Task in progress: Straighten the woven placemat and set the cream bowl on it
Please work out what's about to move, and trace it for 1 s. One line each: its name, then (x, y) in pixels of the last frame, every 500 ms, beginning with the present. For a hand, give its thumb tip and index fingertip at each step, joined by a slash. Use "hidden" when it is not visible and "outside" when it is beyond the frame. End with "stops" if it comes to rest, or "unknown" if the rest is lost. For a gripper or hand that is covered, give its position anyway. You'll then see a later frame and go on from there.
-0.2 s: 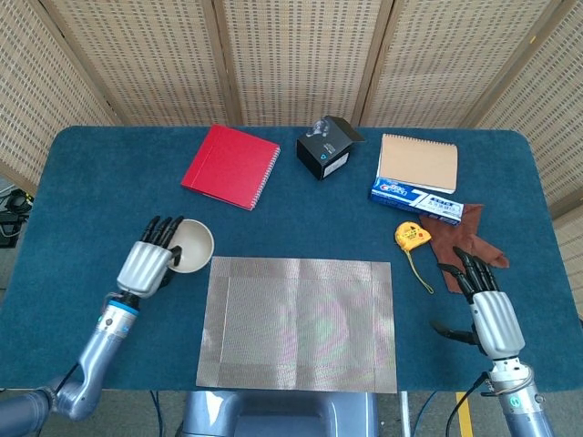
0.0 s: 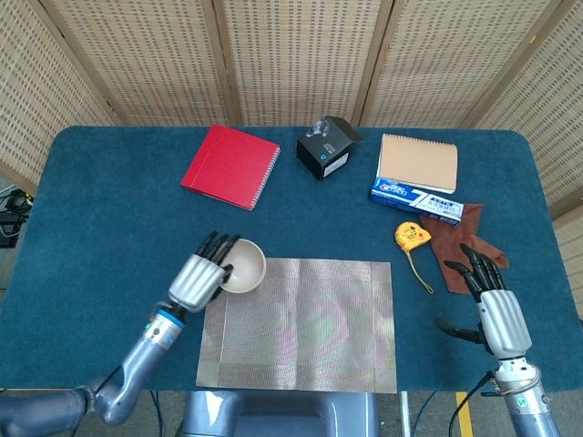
cream bowl: (240, 266) (292, 302) (292, 303)
left robot hand: (230, 267)/(238, 237) (284, 301)/(296, 272) (255, 321)/(278, 287)

